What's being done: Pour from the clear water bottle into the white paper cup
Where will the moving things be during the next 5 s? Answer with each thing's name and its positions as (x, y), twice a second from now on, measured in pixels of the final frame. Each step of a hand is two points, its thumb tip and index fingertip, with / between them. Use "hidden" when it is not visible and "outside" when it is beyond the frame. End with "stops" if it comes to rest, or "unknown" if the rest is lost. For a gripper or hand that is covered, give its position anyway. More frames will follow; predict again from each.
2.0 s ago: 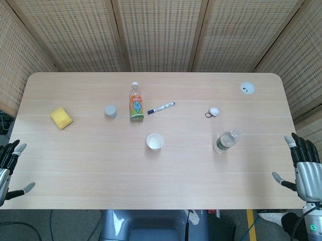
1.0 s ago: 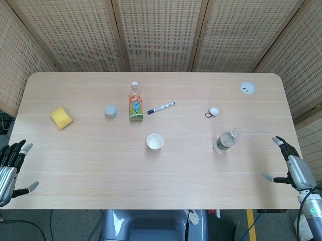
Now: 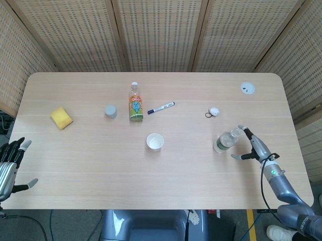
clear water bottle: (226, 141) (224, 141) (222, 139) (219, 135) (208, 134) (201, 133) (195, 134) (191, 135) (193, 134) (195, 132) (196, 132)
left robot hand: (38, 179)/(31, 141) (36, 177)/(29, 139) (37, 176)/(30, 138) (38, 175)/(31, 138) (36, 175)/(28, 137) (33, 174)/(25, 136) stops
right robot hand: (231, 155)/(238, 126) (221, 151)/(226, 121) (214, 144)/(217, 127) (209, 139)/(211, 128) (201, 140)/(202, 125) (195, 140)/(195, 123) (189, 139)/(188, 124) (184, 139)/(183, 124) (186, 138)/(185, 123) stops

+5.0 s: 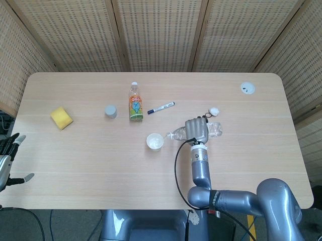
clear water bottle: (196, 132) (197, 132) (198, 132) (190, 130) (188, 130) (193, 130) (192, 133) (193, 134) stops
right robot hand: (188, 138)/(187, 122) (189, 137)/(188, 122) (189, 137)/(188, 122) (184, 136)/(185, 117) (181, 136)/(183, 119) (182, 133)/(185, 124) (182, 133)/(185, 126) (184, 134)/(186, 126) (186, 137)/(188, 124) (188, 140)/(196, 116) (205, 148)/(207, 116)

